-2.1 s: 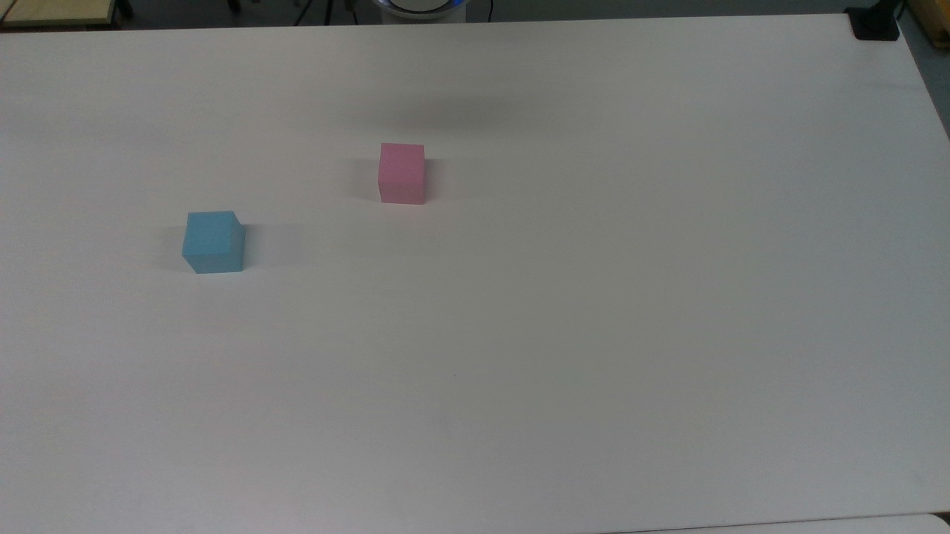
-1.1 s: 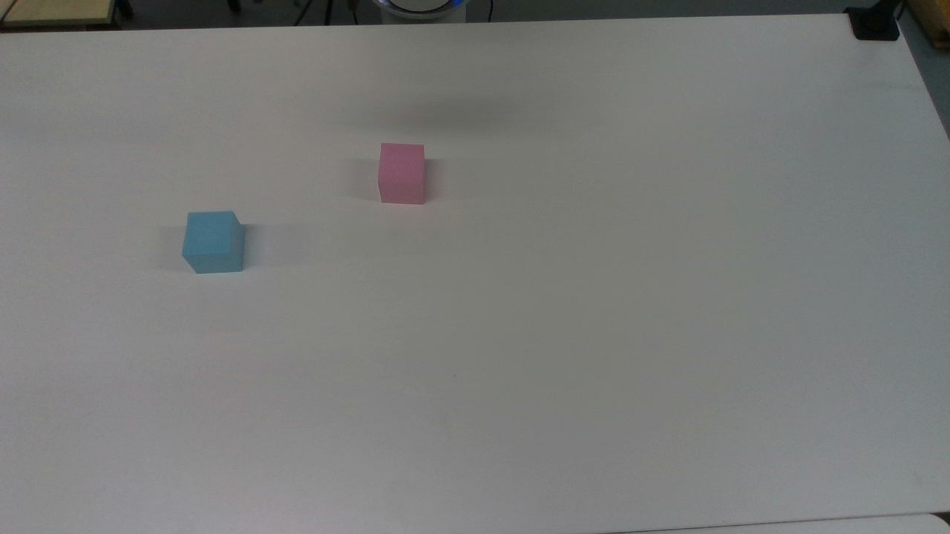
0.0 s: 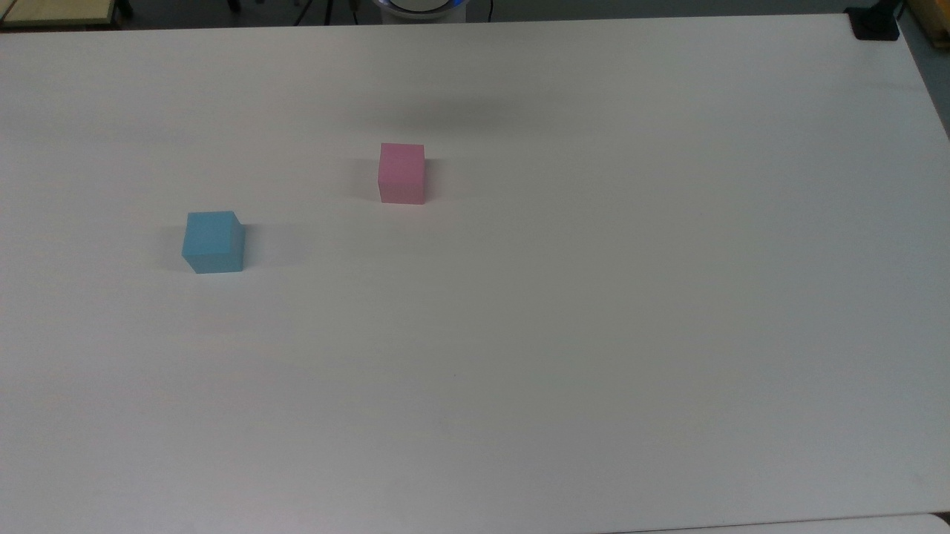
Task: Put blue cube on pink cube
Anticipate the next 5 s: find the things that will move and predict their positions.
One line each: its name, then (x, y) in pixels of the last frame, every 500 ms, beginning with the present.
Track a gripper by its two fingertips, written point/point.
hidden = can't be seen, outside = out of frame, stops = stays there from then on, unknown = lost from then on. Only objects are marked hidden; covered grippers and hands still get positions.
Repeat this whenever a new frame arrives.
black robot gripper: outside outside (270, 5)/(365, 10) (276, 8)/(370, 15) (276, 10)/(369, 17) (269, 9)/(363, 18) (223, 71)/(313, 69) (188, 160)/(271, 160) (171, 191)/(247, 193) (172, 218)/(246, 224) (172, 226)/(245, 233)

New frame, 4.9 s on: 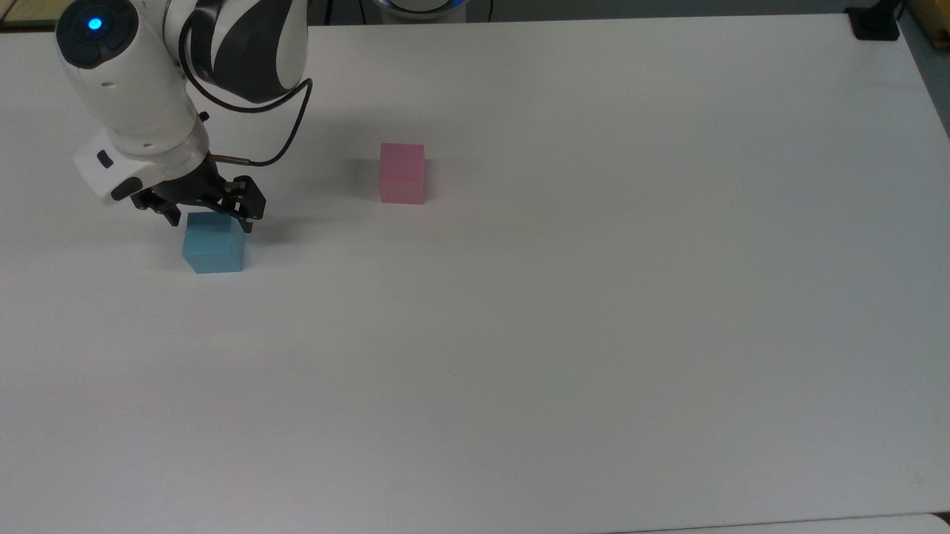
blue cube: (214, 242) (213, 242) (209, 243) (194, 228) (227, 130) (297, 60) (343, 66) (376, 103) (392, 131) (395, 148) (400, 150)
black robot gripper: (175, 225)/(248, 231) (167, 229)/(238, 237) (177, 232)/(229, 244) (163, 213)/(215, 228) (193, 114)/(250, 130) (263, 45)/(324, 60) (313, 54)/(369, 66) (348, 93)/(400, 103) (367, 123)/(415, 134) (373, 141)/(417, 150) (377, 145)/(424, 151)

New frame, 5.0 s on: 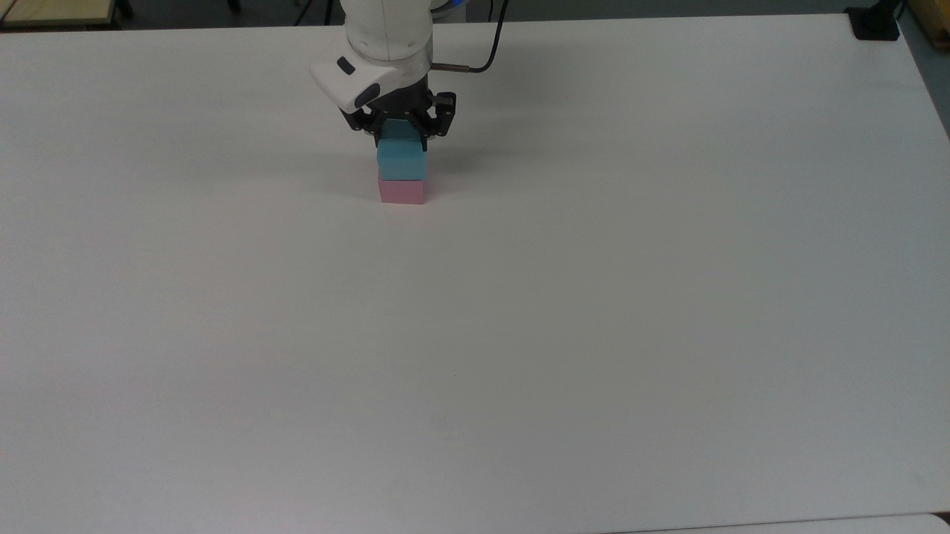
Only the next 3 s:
black robot gripper: (377, 145)/(425, 151) (359, 139)/(426, 148) (312, 91)/(390, 106) (263, 19)/(349, 35) outside outside outside

